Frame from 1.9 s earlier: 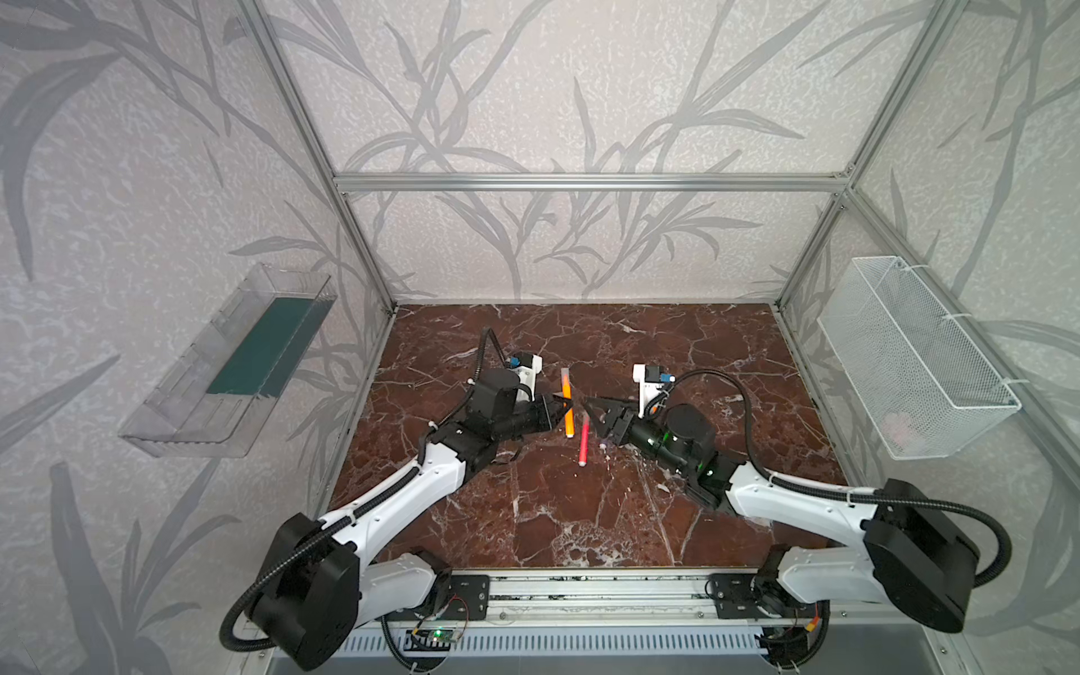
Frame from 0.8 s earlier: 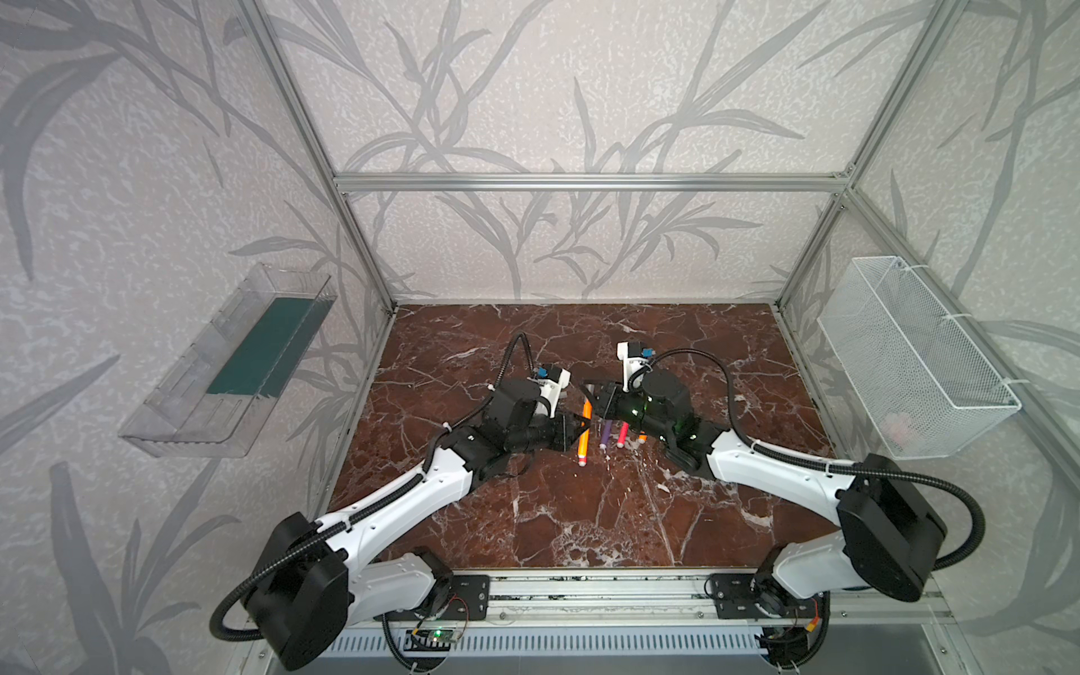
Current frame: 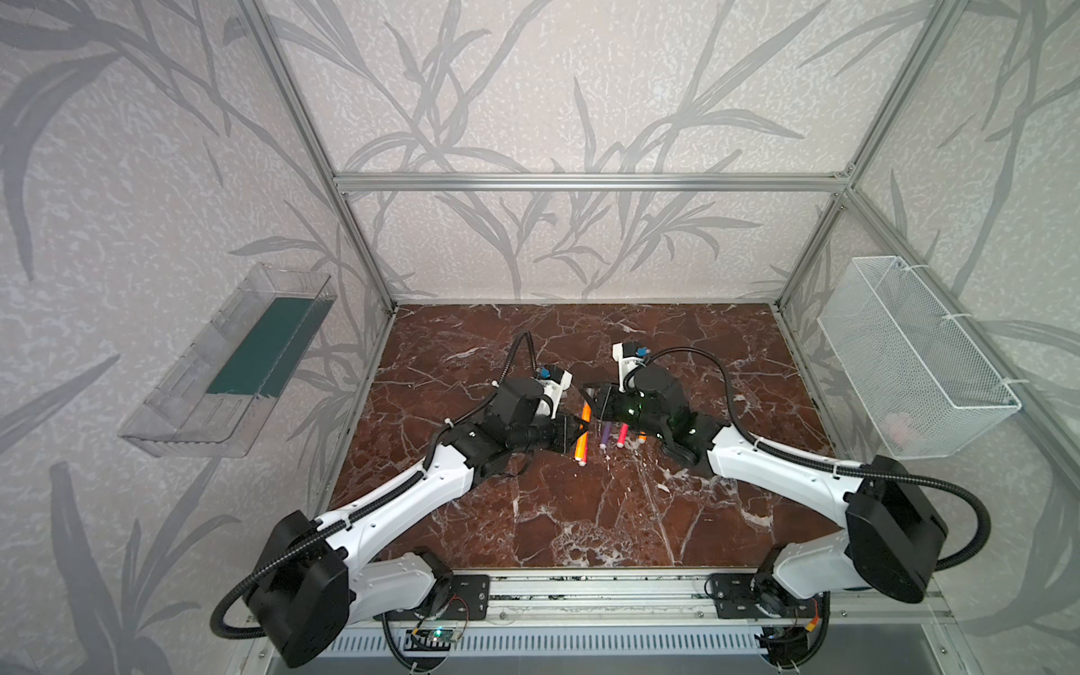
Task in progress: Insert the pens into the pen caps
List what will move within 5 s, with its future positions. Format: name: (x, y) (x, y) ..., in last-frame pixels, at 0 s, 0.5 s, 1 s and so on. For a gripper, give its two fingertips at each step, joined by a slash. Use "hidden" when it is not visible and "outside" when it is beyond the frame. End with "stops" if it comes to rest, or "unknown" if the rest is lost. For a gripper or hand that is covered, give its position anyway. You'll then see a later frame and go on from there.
robot's left gripper: (583, 423)/(586, 424) (578, 423)/(582, 424) (581, 430)/(585, 430) (584, 429)/(587, 430) (574, 429)/(578, 430) (558, 404)/(558, 404) (544, 406)/(549, 406) (551, 424)/(562, 424) (573, 432)/(593, 438) (586, 434)/(606, 443) (599, 425)/(611, 431)
robot's right gripper: (580, 390)/(583, 390) (574, 392)/(579, 392) (580, 398)/(584, 398) (580, 397)/(585, 397) (573, 400)/(578, 400) (583, 431)/(588, 431) (594, 409)/(599, 410) (597, 405)/(602, 406) (605, 389)/(609, 389) (598, 390)/(603, 391) (595, 390)/(599, 391)

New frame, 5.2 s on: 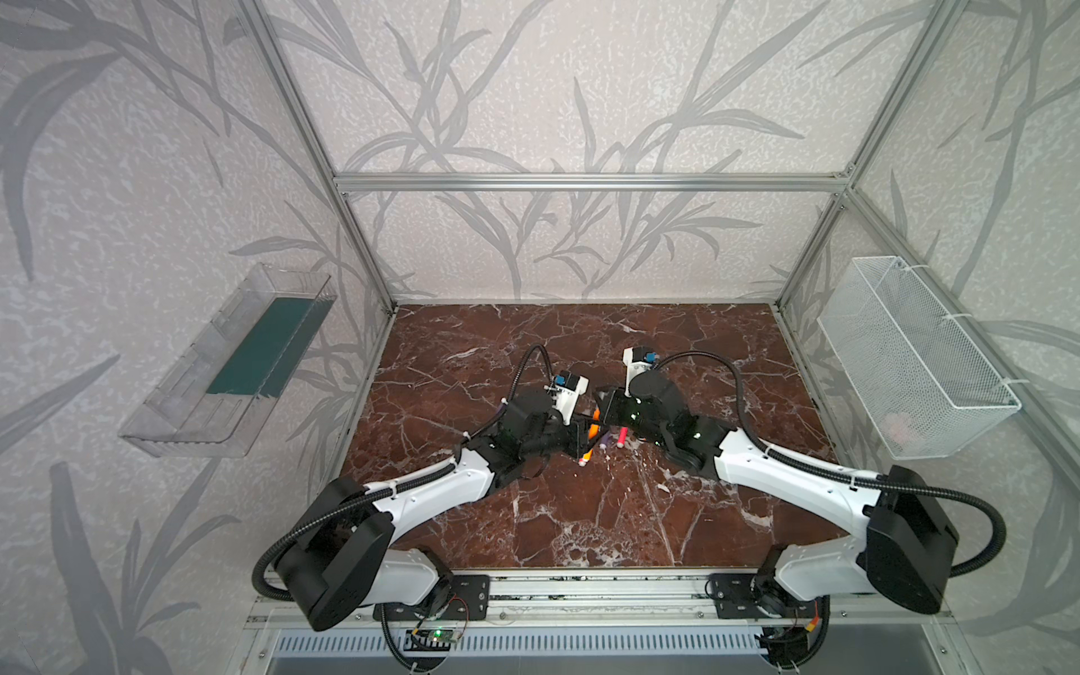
orange highlighter pen: (592, 434) (592, 434) (592, 435) (592, 442) (593, 439) (588, 431) (585, 426) (584, 430) (582, 425) (580, 417) (575, 407)
translucent pen cap: (601, 402) (601, 402) (601, 402) (601, 410) (602, 405) (598, 396) (595, 395) (594, 393) (595, 388) (601, 384) (607, 379)
robot's left gripper: (602, 424)/(610, 428) (600, 425)/(610, 430) (601, 430)/(604, 431) (599, 437)/(602, 438) (600, 434)/(602, 435) (591, 424)/(594, 425) (587, 426)/(591, 427) (589, 423)/(592, 424) (589, 418)/(592, 420) (588, 415)/(591, 416) (578, 400)/(581, 401)
robot's right gripper: (595, 390)/(599, 391) (595, 391)/(599, 391) (594, 392)/(598, 392) (594, 402)/(598, 402) (594, 397)/(597, 398) (589, 391)/(593, 392) (584, 393)/(588, 394) (584, 389)/(587, 389) (584, 384)/(586, 384) (590, 379)/(592, 379) (603, 369)/(606, 370)

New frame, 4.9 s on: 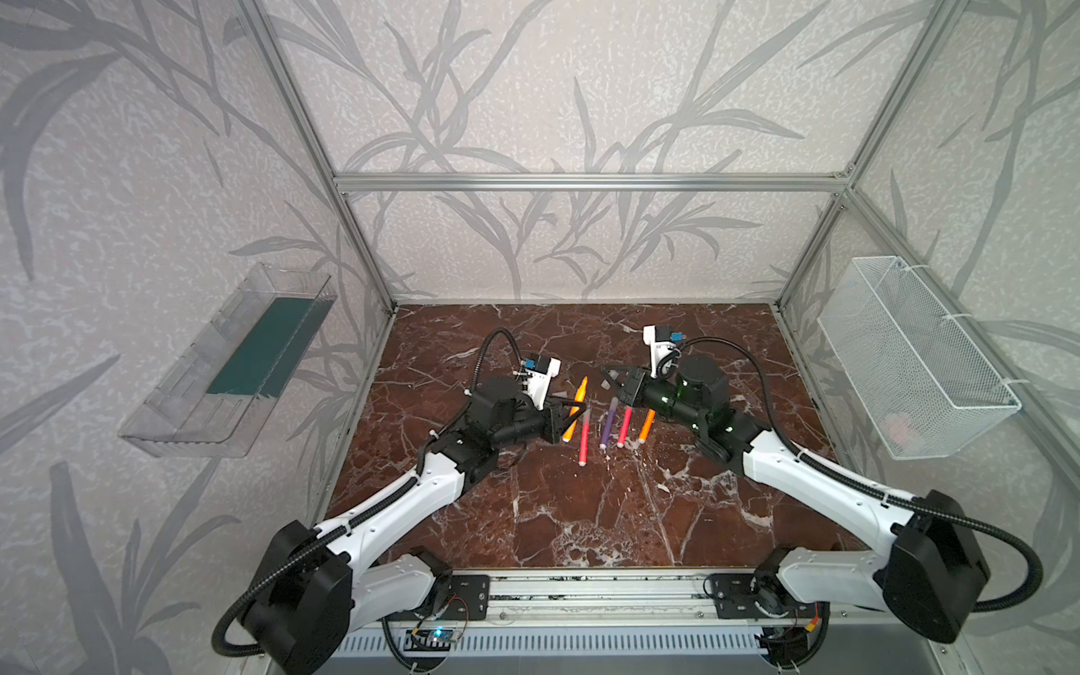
orange highlighter pen: (575, 408) (572, 402) (572, 403) (572, 403) (570, 405) (571, 409) (575, 420) (574, 422) (572, 425) (568, 431) (566, 439)
translucent pen cap: (607, 380) (604, 375) (586, 361) (581, 363) (579, 367) (580, 373) (584, 385) (579, 390) (580, 398) (575, 402) (573, 408)
robot's left gripper: (582, 405)/(585, 407) (579, 398)/(582, 399) (580, 400)/(583, 401) (579, 400)/(582, 402) (577, 402)/(580, 403) (577, 403)/(580, 404) (582, 413)/(585, 414) (578, 414)/(581, 415) (575, 421)/(579, 423) (570, 423)/(574, 425) (570, 431)/(573, 432)
robot's right gripper: (601, 370)/(604, 370) (598, 364)/(601, 364) (578, 351)/(581, 351) (573, 355)/(576, 356) (569, 364)/(572, 365) (569, 369)/(572, 369) (572, 381)/(575, 381) (567, 384)/(570, 384) (571, 394)/(575, 395) (566, 398)/(570, 398) (565, 405)/(570, 406)

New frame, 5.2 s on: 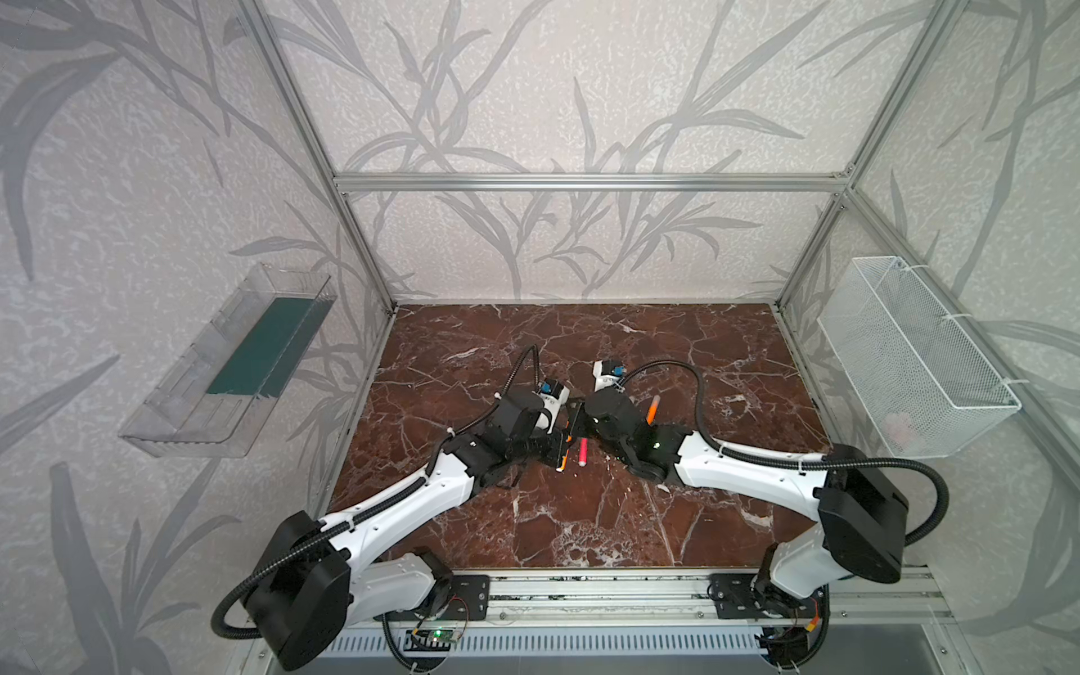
orange highlighter pen: (565, 442) (562, 409) (568, 418) (573, 429) stops
translucent pen cap: (572, 410) (566, 383) hidden hidden (577, 412) stops
robot's left gripper: (571, 433)/(575, 434) (566, 405)/(570, 406) (573, 407)/(577, 407) (574, 426)/(578, 426) (562, 420)/(588, 421) (465, 420)/(492, 412) (475, 433)/(496, 426) (487, 429)/(506, 423) (490, 430)/(509, 424) stops
robot's right gripper: (566, 405)/(570, 406) (572, 416)/(601, 418) (626, 417)/(654, 424) (629, 416)/(656, 424) (629, 414)/(657, 421) (582, 389)/(602, 392) (542, 395)/(561, 396) stops

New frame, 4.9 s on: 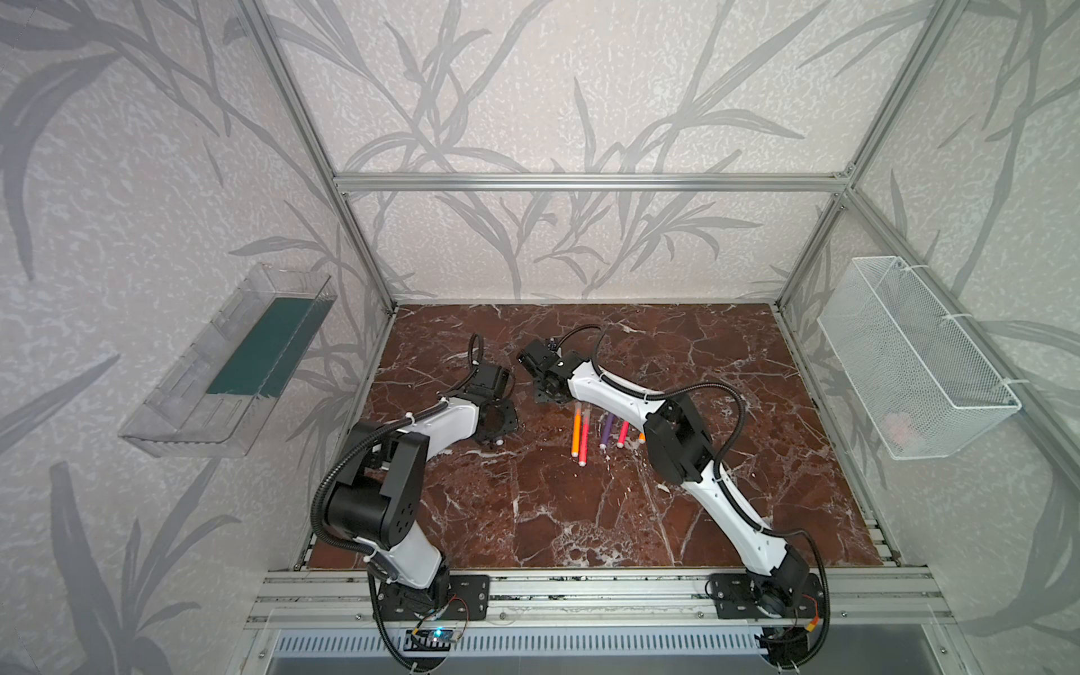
purple highlighter pen: (496, 422) (498, 422) (498, 422) (500, 422) (504, 420) (507, 421) (538, 420) (570, 428) (579, 432) stops
translucent pen cap: hidden hidden hidden hidden hidden hidden (614, 381) (608, 375) (599, 372) (591, 373) (589, 381)
robot's left gripper: (495, 427)/(512, 422) (495, 424)/(512, 419) (489, 424)/(505, 419) (496, 422)/(510, 418) (502, 421)/(510, 419) (505, 423)/(509, 422) (548, 412)/(552, 412) (577, 431)/(580, 432) (585, 430)/(588, 432) stops
robot's right gripper: (546, 390)/(560, 389) (549, 392)/(556, 392) (553, 393)/(558, 393) (562, 396)/(566, 396) (565, 401)/(570, 401) (574, 394)/(578, 394) (600, 387)/(605, 388) (609, 367)/(613, 368) (591, 371)/(593, 372) (588, 371)/(590, 372) (583, 381)/(586, 382)

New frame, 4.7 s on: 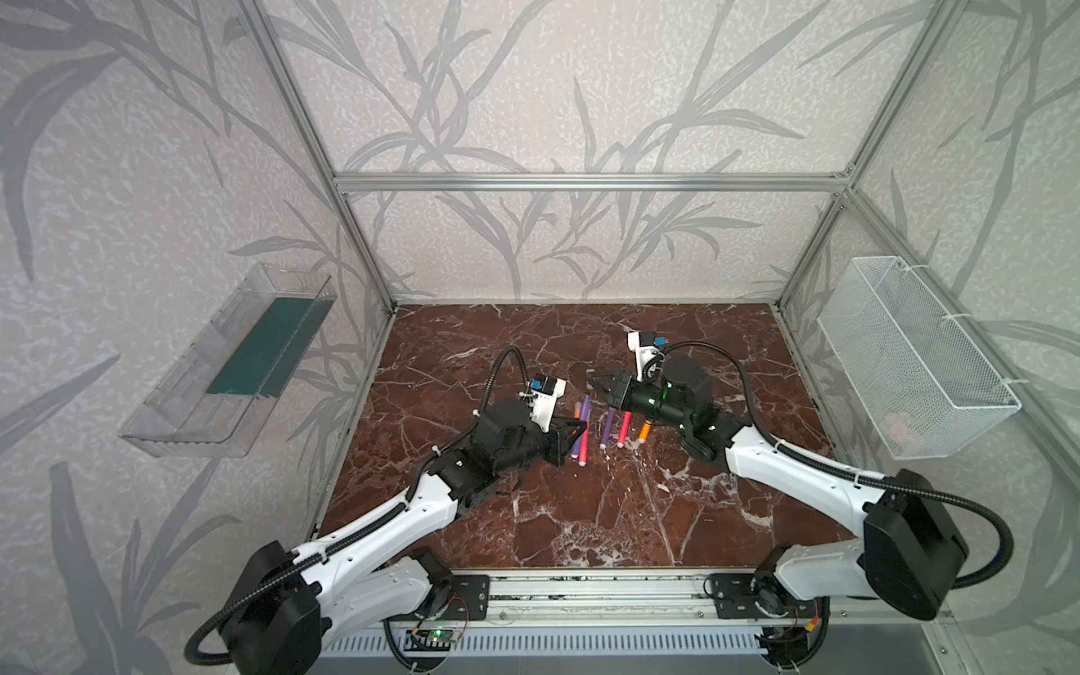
purple highlighter pen: (582, 427) (582, 425) (582, 425) (582, 425) (582, 424) (580, 420) (582, 415) (583, 410) (584, 408) (585, 407) (578, 401)
robot's left gripper: (584, 425)/(587, 426) (585, 423)/(588, 424) (585, 422)/(588, 424) (585, 422)/(588, 424) (584, 421)/(587, 422) (583, 416)/(586, 418) (581, 409)/(584, 410) stops

